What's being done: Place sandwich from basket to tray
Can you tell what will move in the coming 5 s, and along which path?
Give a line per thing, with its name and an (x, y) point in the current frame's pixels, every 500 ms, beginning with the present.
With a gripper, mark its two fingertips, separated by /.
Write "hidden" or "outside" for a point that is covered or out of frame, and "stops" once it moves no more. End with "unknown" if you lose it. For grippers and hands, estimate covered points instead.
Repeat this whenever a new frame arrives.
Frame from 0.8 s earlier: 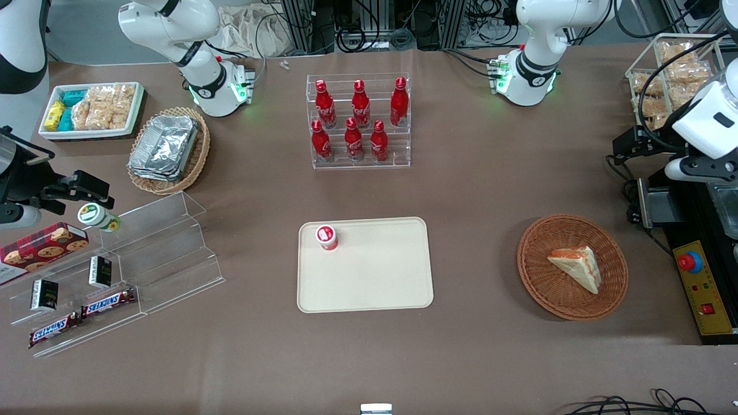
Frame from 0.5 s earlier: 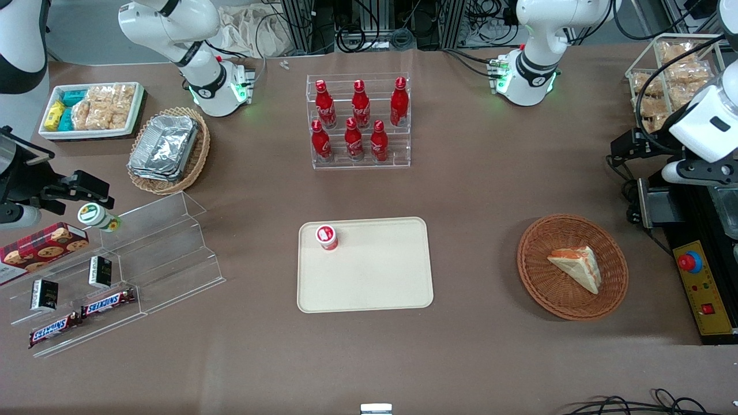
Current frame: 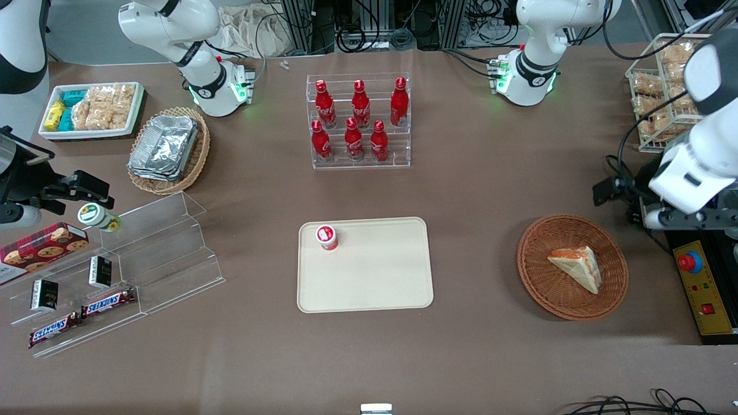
triangular sandwich: (579, 267) (579, 267) (579, 267) (579, 267) (579, 267) (579, 270) (587, 251) (549, 224) (507, 205) hidden hidden
gripper: (595, 204)/(638, 204) (585, 245)/(617, 231) (574, 258)/(599, 238) (580, 267)/(601, 244) (580, 272)/(596, 248) (580, 273)/(586, 261) (592, 261)/(595, 255) (572, 222)/(579, 217) (458, 197)/(466, 195) (405, 225)/(412, 224) (405, 247)/(412, 247)

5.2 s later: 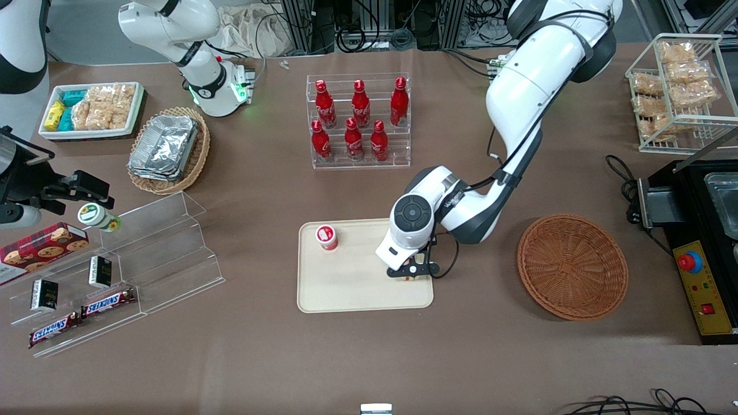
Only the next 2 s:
gripper: (406, 250)/(412, 250) (400, 255)/(417, 254) (414, 257)/(449, 250) (489, 230)/(531, 222) (575, 205)/(619, 206)

